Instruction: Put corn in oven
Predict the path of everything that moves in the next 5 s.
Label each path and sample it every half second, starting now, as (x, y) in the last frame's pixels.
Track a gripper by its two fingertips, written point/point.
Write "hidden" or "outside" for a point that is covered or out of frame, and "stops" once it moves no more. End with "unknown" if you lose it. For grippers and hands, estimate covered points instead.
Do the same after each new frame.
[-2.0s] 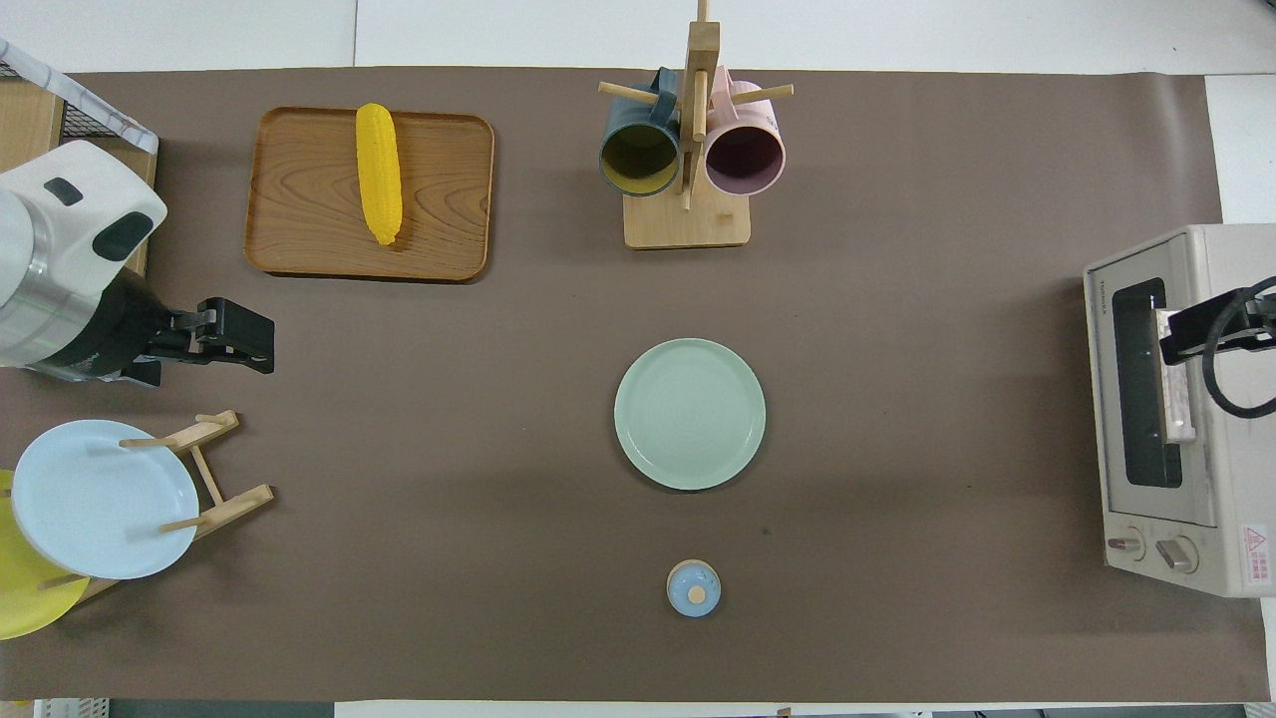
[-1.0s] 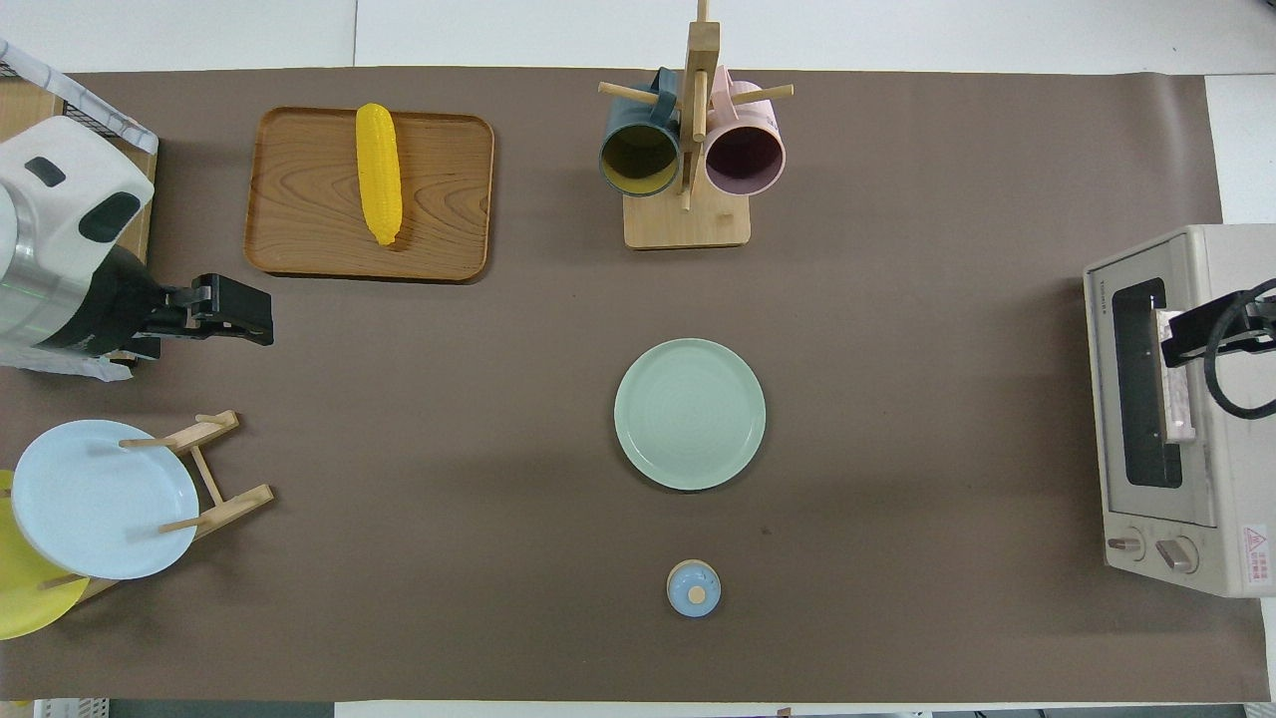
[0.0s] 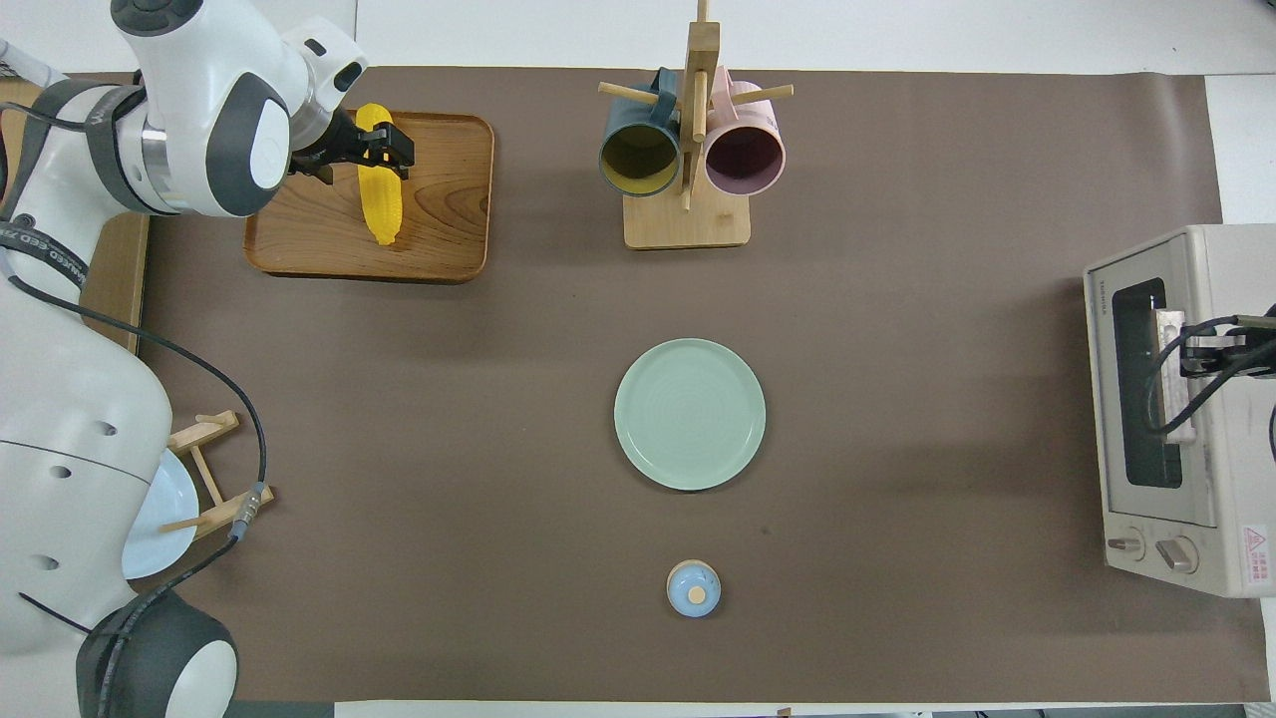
yellow corn cob: (379, 174) (379, 174) (379, 174) (379, 174) (380, 174) (411, 224) (606, 406) (664, 422) (681, 425) (685, 418) (693, 413)
oven door with glass window: (1150, 379) (1150, 379) (1150, 379) (1133, 379) (1083, 381) (1060, 384) (1038, 387) stops
robot's left gripper: (396, 163)/(327, 169) (403, 163)/(336, 166) (409, 161)/(342, 164) (404, 167)/(356, 168) (385, 160)/(345, 163) (477, 271)/(429, 278) (633, 399)/(588, 402) (695, 421)/(654, 423) (703, 410)/(663, 412) (710, 403)/(648, 407) (630, 352)/(551, 368)
robot's right gripper: (1195, 364)/(1194, 364) (1181, 372)/(1181, 372) (1181, 379)/(1180, 378) (1140, 375)/(1139, 375) (1025, 366)/(1024, 366) (986, 364)/(985, 364) (960, 368)/(959, 368) (940, 365)/(940, 365) (909, 359)/(907, 359) (939, 362)/(884, 353) (946, 350)/(874, 341)

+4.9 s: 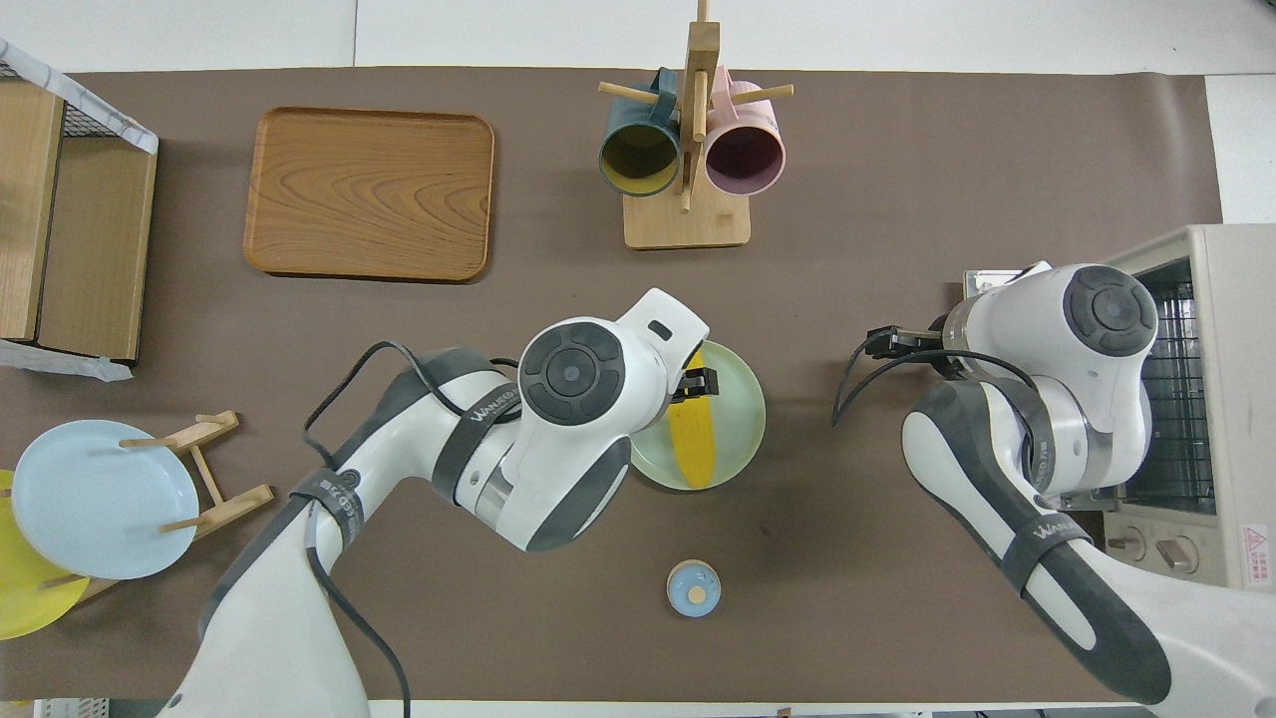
yellow corn cob: (692, 413) (696, 413) (696, 413) (697, 413) (712, 411) (753, 404) (887, 371) (1083, 374) (1147, 380) (1176, 385) hidden
light green plate: (690, 413) (690, 413) (690, 413) (690, 413) (703, 410) (746, 399) (872, 368) (1059, 373) hidden hidden hidden
robot's left gripper: (657, 362)/(580, 376) (450, 294)/(364, 314) (297, 331)/(198, 346) (266, 382)/(155, 395) (275, 358)/(167, 368) (276, 343)/(169, 355) stops
robot's right gripper: (950, 356)/(879, 345) (848, 334)/(770, 327) (664, 373)/(590, 363) (647, 395)/(601, 389) (646, 414)/(603, 409) (661, 404)/(658, 403) (826, 347)/(824, 347) (1004, 362)/(1001, 362) (1056, 375)/(1054, 375) (1075, 388)/(1072, 388) (1076, 391)/(1065, 391)

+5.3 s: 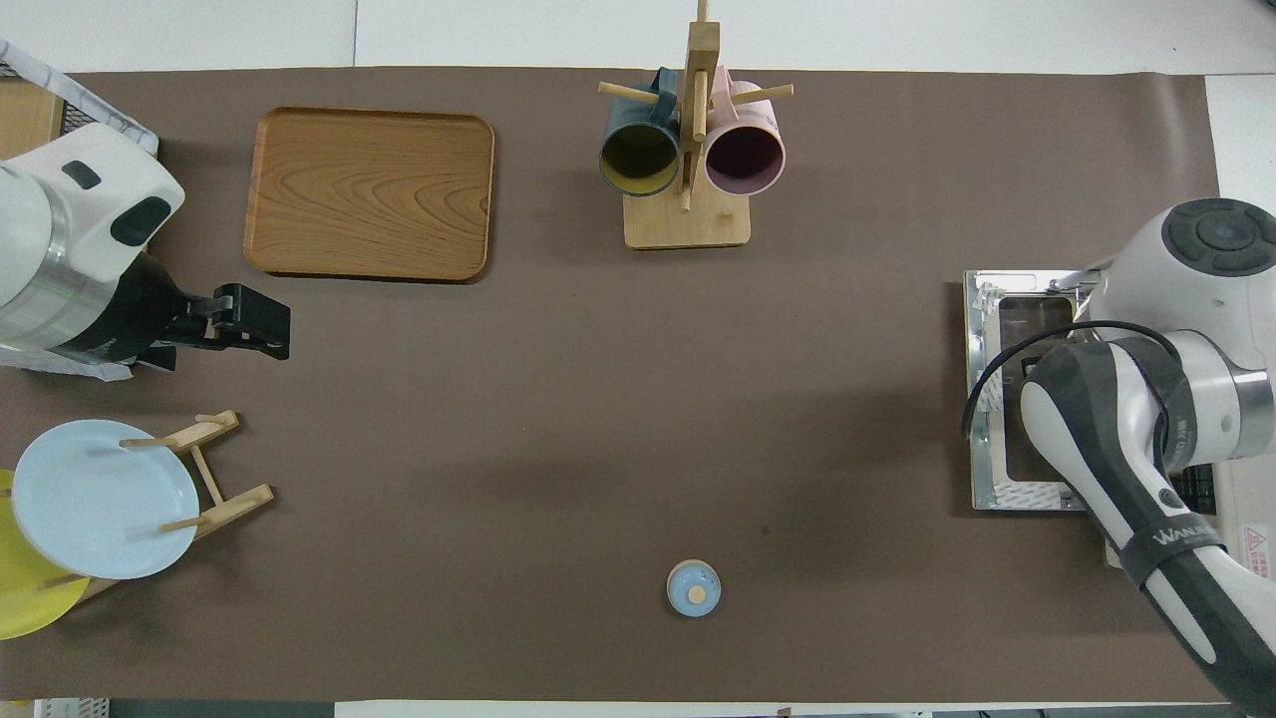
yellow corn cob: hidden hidden (1154, 405) (1154, 405) (1154, 405) (1154, 405) (1163, 405) (1184, 405) hidden hidden hidden
light green plate: hidden hidden (1140, 391) (1140, 391) (1140, 391) (1140, 391) (1150, 391) (1183, 391) (1214, 391) stops
oven door with glass window: (1035, 389) (1035, 389) (1035, 389) (1035, 389) (1035, 389) (1035, 389) (1048, 387) (1099, 380) (1150, 379) stops
robot's right gripper: (1077, 392)/(1062, 393) (1079, 387)/(1060, 387) (1019, 361)/(1018, 361) (956, 372)/(955, 372) (952, 388)/(952, 388) (960, 389)/(959, 389) (977, 387)/(977, 387) (1083, 380)/(1082, 380) (1191, 396)/(1190, 396) (1234, 365)/(1201, 366) (1241, 348)/(1132, 354)

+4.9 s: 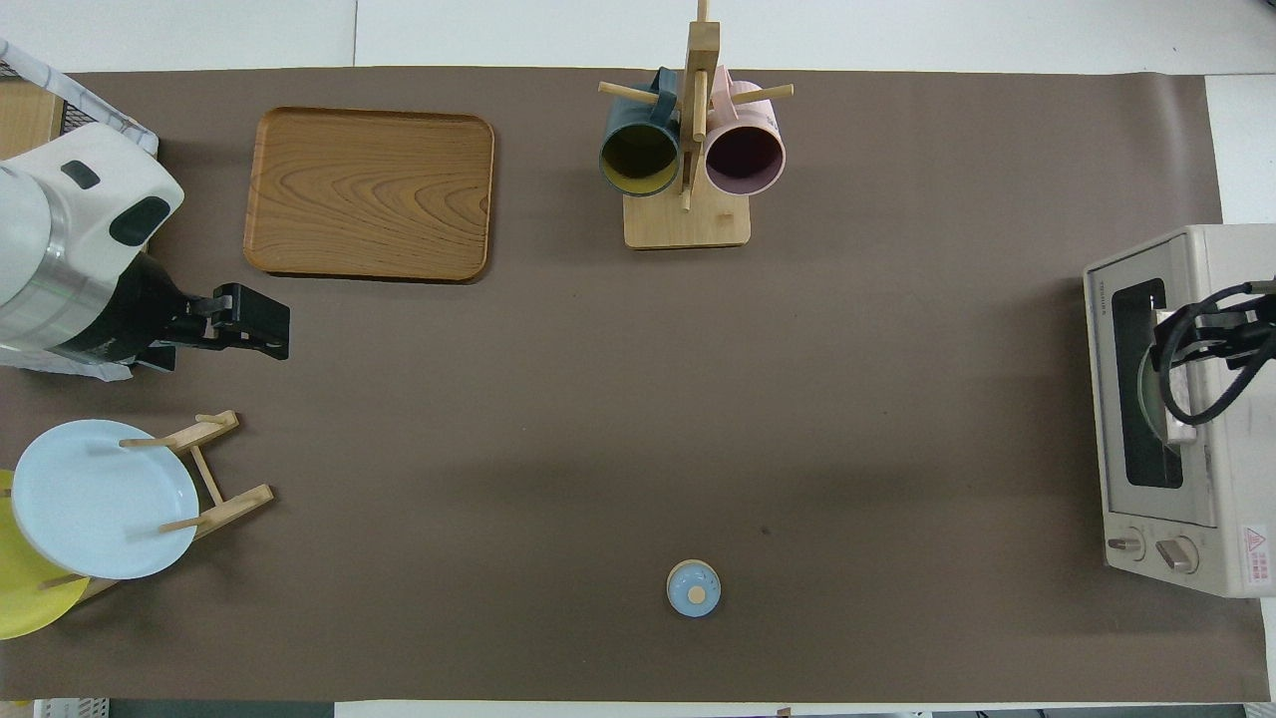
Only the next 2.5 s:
robot's right gripper: (1238, 350)/(1138, 355) (1233, 344)/(1122, 352) (1251, 338)/(1138, 345) (1260, 336)/(1147, 342) stops

